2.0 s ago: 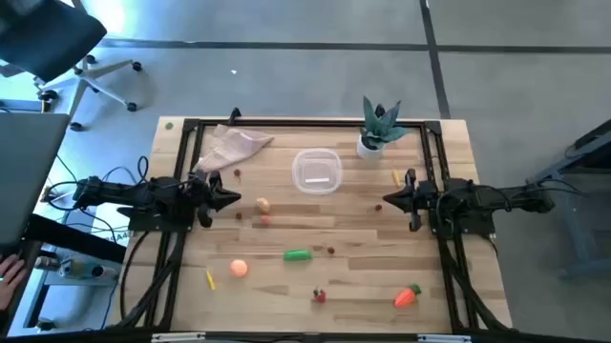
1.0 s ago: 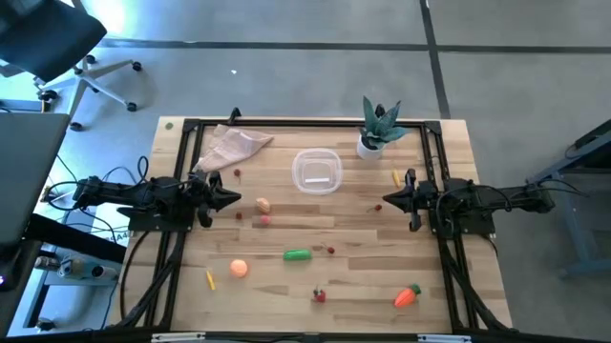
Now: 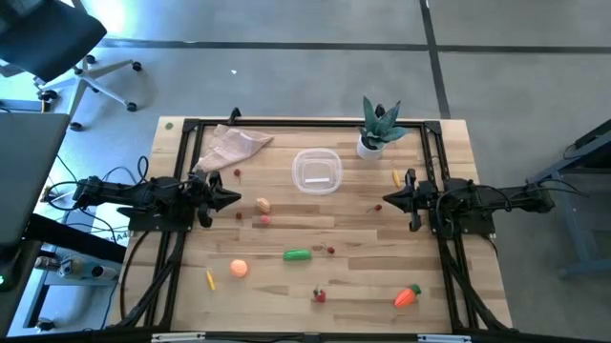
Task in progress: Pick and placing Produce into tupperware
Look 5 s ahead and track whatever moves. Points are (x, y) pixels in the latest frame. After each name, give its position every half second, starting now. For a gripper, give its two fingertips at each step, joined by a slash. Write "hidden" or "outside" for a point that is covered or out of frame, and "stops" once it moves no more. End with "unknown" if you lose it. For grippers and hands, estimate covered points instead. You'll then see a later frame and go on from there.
clear plastic tupperware: (317, 171) (317, 171) (317, 171) (317, 171) (317, 171) (317, 171) (317, 171) (317, 178) (316, 185) (315, 199) (315, 206)
robot's left gripper: (241, 198)/(241, 198) (241, 198)/(241, 198) (241, 190)/(241, 190) (224, 175)/(224, 175) (181, 162)/(181, 162) (248, 155)/(248, 155) (310, 166)/(310, 166) (313, 182)/(313, 182) (321, 198)/(321, 198) (320, 221)/(320, 221) (320, 220)/(320, 220)
robot's right gripper: (384, 198)/(384, 198) (384, 198)/(384, 198) (384, 198)/(384, 198) (389, 190)/(389, 190) (398, 183)/(398, 183) (398, 181)/(398, 181) (396, 182)/(396, 182) (392, 183)/(392, 183) stops

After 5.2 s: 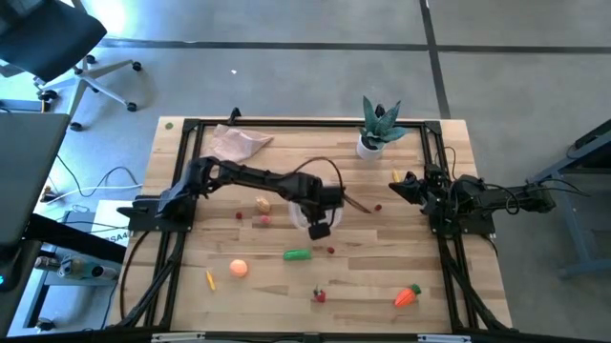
robot's left gripper: (319, 214)/(319, 214) (328, 160)/(328, 160) (285, 135)/(285, 135) (245, 160)/(245, 160) (238, 161)/(238, 161) (237, 159)/(237, 159) (232, 161)/(240, 161) (231, 172)/(242, 170) stops

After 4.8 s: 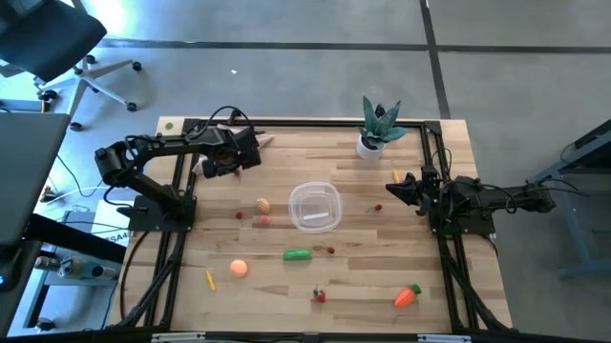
robot's left gripper: (231, 171)/(242, 168) (233, 176)/(243, 172) (230, 174)/(241, 170) (231, 175)/(242, 171) (233, 176)/(241, 173) (236, 175)/(240, 174) (239, 174)/(244, 172) (260, 156)/(263, 154) (287, 149)/(291, 149) (310, 182)/(313, 184) (309, 200)/(312, 202)

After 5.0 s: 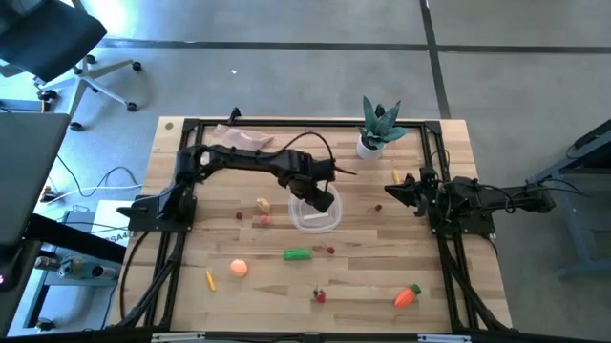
robot's left gripper: (309, 200)/(312, 202) (310, 204)/(314, 206) (308, 204)/(313, 207) (307, 203)/(312, 206) (293, 173)/(299, 176) (260, 171)/(267, 172) (260, 196)/(266, 195) (259, 201)/(264, 198) (258, 204)/(265, 200) stops

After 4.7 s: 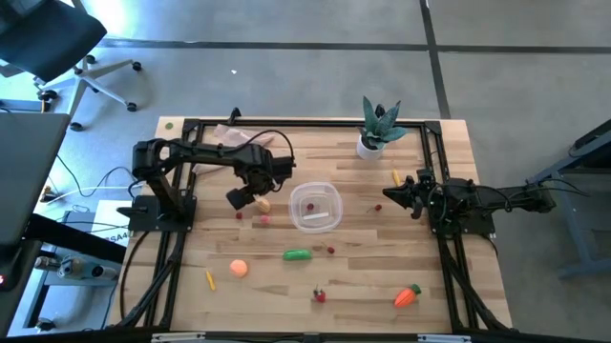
tan toy onion: (263, 205) (263, 205) (263, 205) (263, 205) (263, 206) (264, 207) hidden hidden hidden (305, 204) (303, 204)
robot's left gripper: (254, 201)/(262, 195) (254, 204)/(267, 196) (256, 212)/(269, 204) (257, 210)/(267, 203) (257, 210)/(267, 203) (258, 210)/(267, 204) (269, 203)/(278, 198) (300, 184)/(309, 178) (303, 200)/(313, 197) (300, 204)/(310, 201) (299, 205)/(311, 202)

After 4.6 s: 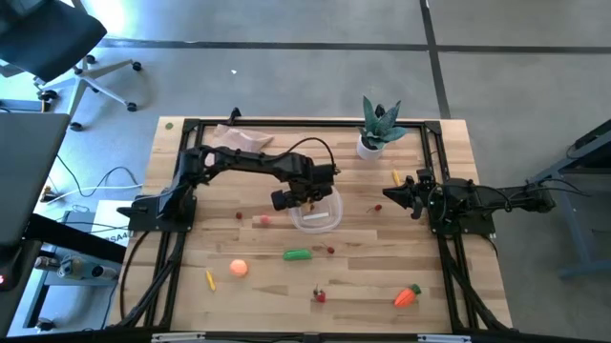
robot's left gripper: (299, 206)/(310, 202) (299, 205)/(311, 202) (289, 206)/(302, 202) (248, 184)/(262, 182) (232, 201)/(244, 198) (231, 214)/(243, 212) stops

